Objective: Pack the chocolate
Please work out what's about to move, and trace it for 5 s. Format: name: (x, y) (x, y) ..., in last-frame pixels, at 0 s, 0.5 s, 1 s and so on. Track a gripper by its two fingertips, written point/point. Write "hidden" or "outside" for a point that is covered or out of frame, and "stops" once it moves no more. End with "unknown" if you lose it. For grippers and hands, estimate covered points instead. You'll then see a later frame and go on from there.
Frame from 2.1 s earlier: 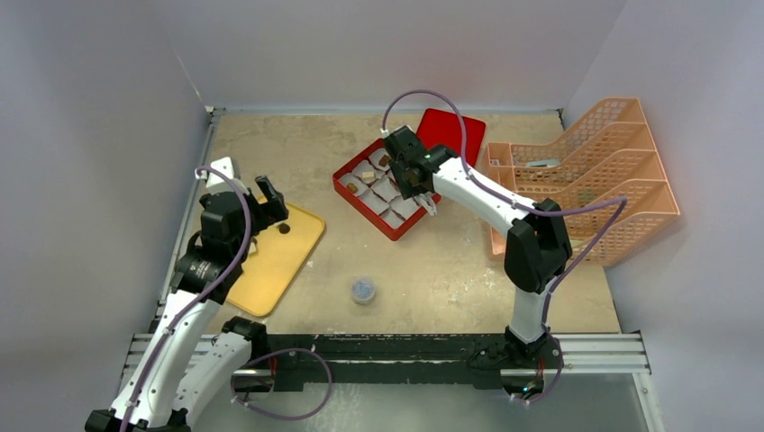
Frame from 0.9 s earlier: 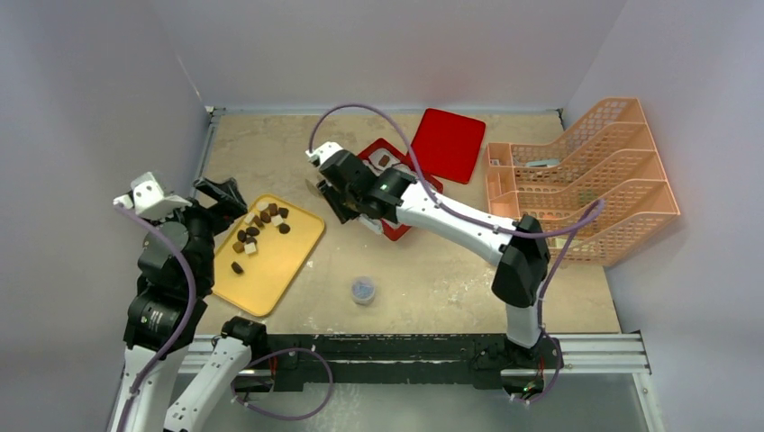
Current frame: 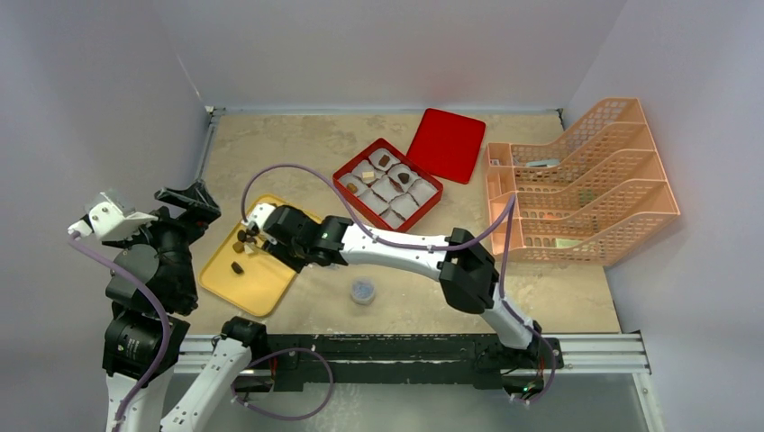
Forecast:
metal tongs: (282, 249) hidden hidden hidden hidden (347, 214) (386, 193) (403, 201) stops
white square chocolate: (251, 248) (251, 248) hidden hidden hidden hidden hidden hidden hidden (381, 190) (381, 190)
robot's left gripper: (164, 204)/(198, 179) (163, 205)/(197, 179) (163, 205)/(197, 179) (166, 206)/(200, 180) (176, 208)/(210, 183) (187, 206)/(221, 183) (236, 206)/(271, 192) (254, 210)/(288, 201) (252, 209)/(287, 200) (246, 209)/(282, 199) (243, 209)/(278, 198)
robot's right gripper: (289, 261)/(297, 249) (281, 266)/(288, 253) (281, 264)/(286, 254) (289, 267)/(293, 257) (298, 253)/(304, 244) (344, 198)/(353, 191) (384, 192)/(393, 186) (402, 197)/(412, 193) (398, 205)/(408, 201) stops

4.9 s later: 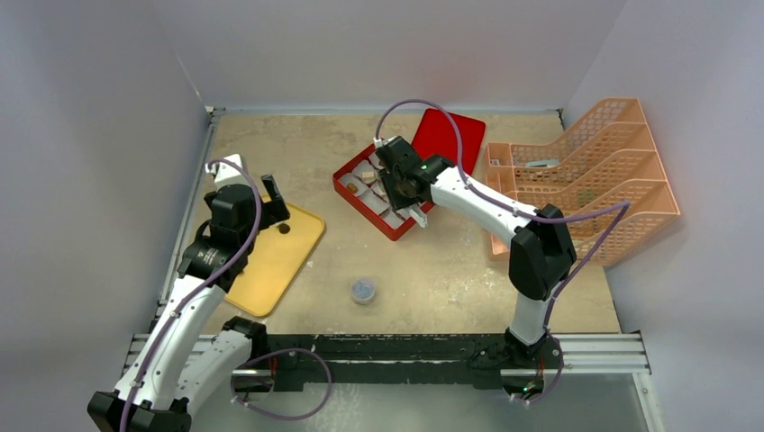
metal tongs: (402, 203) (390, 196) (342, 200) (313, 220) (307, 225) (307, 229) (308, 234) (309, 240) (309, 245) (311, 250) (313, 256)
robot's left gripper: (244, 209)/(279, 198) (228, 209)/(265, 196) (204, 202)/(240, 182) (186, 204)/(221, 182) stops
robot's right gripper: (398, 204)/(409, 199) (388, 194)/(400, 189) (334, 200)/(346, 193) (305, 227)/(315, 217) (302, 229)/(311, 218) (302, 233)/(311, 222) (300, 240)/(309, 229) (299, 248)/(307, 237) (299, 251)/(308, 239) (303, 260)/(311, 248) (305, 264)/(313, 252)

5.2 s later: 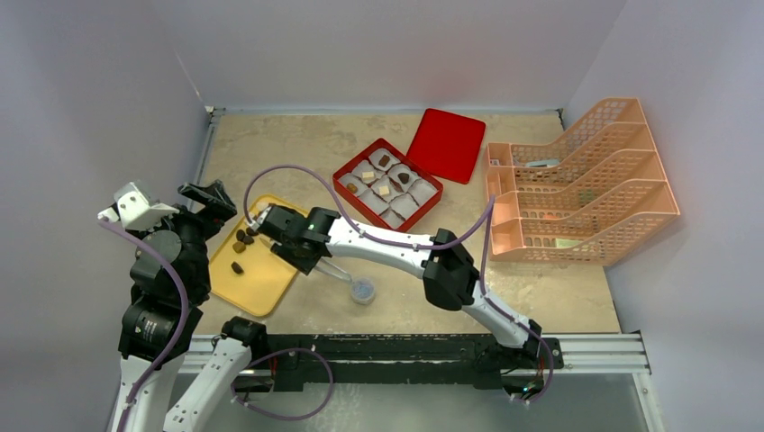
metal tongs: (314, 258) (312, 258) (310, 258) (312, 257) (327, 247) (363, 223) (398, 208) (400, 213) (399, 210) (395, 203) (358, 207)
white square chocolate: hidden hidden hidden hidden hidden (327, 202) (368, 184) (372, 194) (372, 200) (372, 202) hidden
robot's left gripper: (183, 204)/(217, 180) (181, 202)/(215, 179) (182, 202)/(216, 179) (183, 202)/(216, 178) (190, 205)/(223, 182) (211, 208)/(244, 188) (242, 204)/(276, 192) (242, 204)/(275, 191) (240, 204)/(273, 191) (233, 204)/(267, 190) (210, 195)/(244, 177)
robot's right gripper: (306, 266)/(314, 254) (308, 268)/(317, 255) (304, 269)/(312, 257) (304, 264)/(310, 255) (313, 257)/(319, 247) (359, 221)/(367, 214) (398, 209)/(407, 204) (394, 216)/(402, 211) (393, 218)/(405, 212) (391, 203)/(403, 197) (352, 206)/(364, 198)

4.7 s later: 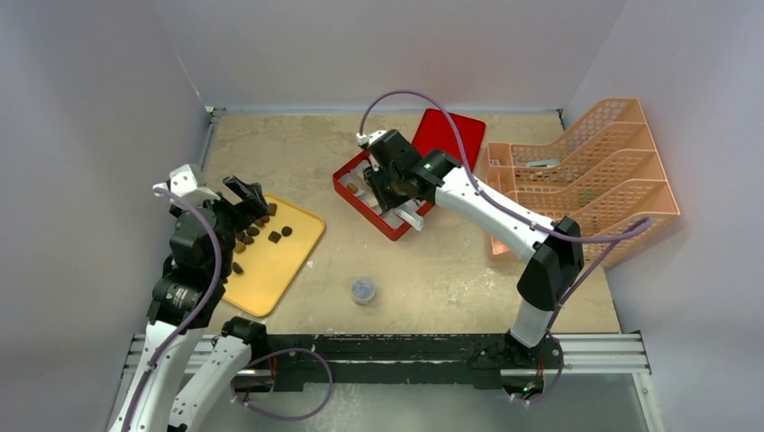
metal tongs: (388, 202) (339, 214) (313, 234) (304, 247) (303, 251) (304, 255) (306, 254) (325, 247) (370, 221) (415, 206) (431, 203)
robot's left gripper: (223, 200)/(257, 184) (198, 195)/(232, 176) (181, 199)/(214, 177) (179, 201)/(212, 178) (179, 201)/(212, 178) (180, 201)/(212, 178) (180, 201)/(213, 179) (192, 204)/(225, 183) (224, 208)/(257, 191) (238, 211)/(271, 198) (237, 210)/(270, 197)
robot's right gripper: (381, 204)/(392, 197) (331, 222)/(341, 213) (301, 250)/(310, 238) (300, 252)/(308, 239) (297, 256)/(304, 244) (299, 256)/(304, 246) (303, 258)/(308, 248) (317, 252)/(323, 243) (363, 220)/(371, 213) (413, 206)/(423, 201) (431, 200)/(440, 197)

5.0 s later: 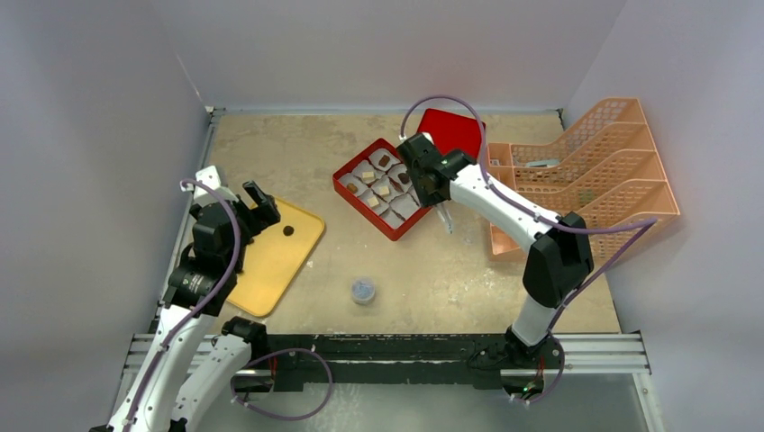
metal tongs: (432, 203) (432, 205) (432, 205) (430, 196) (391, 205) (346, 223) (325, 236) (316, 243) (318, 245) stops
robot's left gripper: (237, 210)/(270, 197) (237, 210)/(270, 197) (236, 210)/(270, 197) (232, 211)/(265, 197) (208, 199)/(242, 182) (196, 199)/(229, 180) stops
robot's right gripper: (431, 201)/(440, 197) (430, 206)/(441, 202) (430, 208)/(442, 203) (427, 194)/(438, 190) (385, 201)/(396, 194) (336, 226)/(345, 217) (312, 248)/(319, 238) stops

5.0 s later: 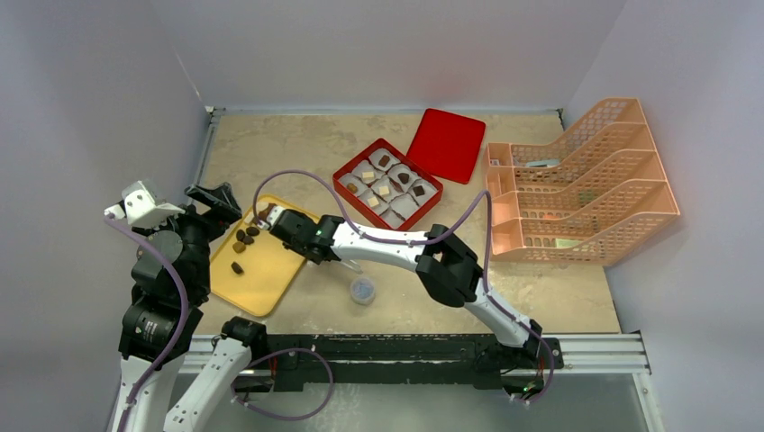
metal tongs: (321, 248) (328, 247) (344, 243) (379, 236) (417, 234) (425, 230) (424, 231) (423, 229) (411, 212) (365, 203) (324, 231)
robot's left gripper: (192, 203)/(226, 183) (193, 204)/(227, 184) (199, 207)/(233, 188) (216, 210)/(249, 193) (224, 209)/(257, 193) (224, 209)/(257, 193) (224, 209)/(257, 194) (224, 210)/(257, 194) (217, 207)/(251, 191) (199, 199)/(233, 180) (177, 201)/(211, 180)
robot's right gripper: (318, 250)/(323, 240) (321, 248)/(326, 239) (330, 243)/(336, 234) (378, 223)/(386, 216) (415, 231)/(424, 225) (422, 225)/(430, 220) (420, 228)/(431, 222) (420, 226)/(430, 220) (407, 204)/(419, 197) (353, 202)/(363, 193) (311, 242)/(316, 233)

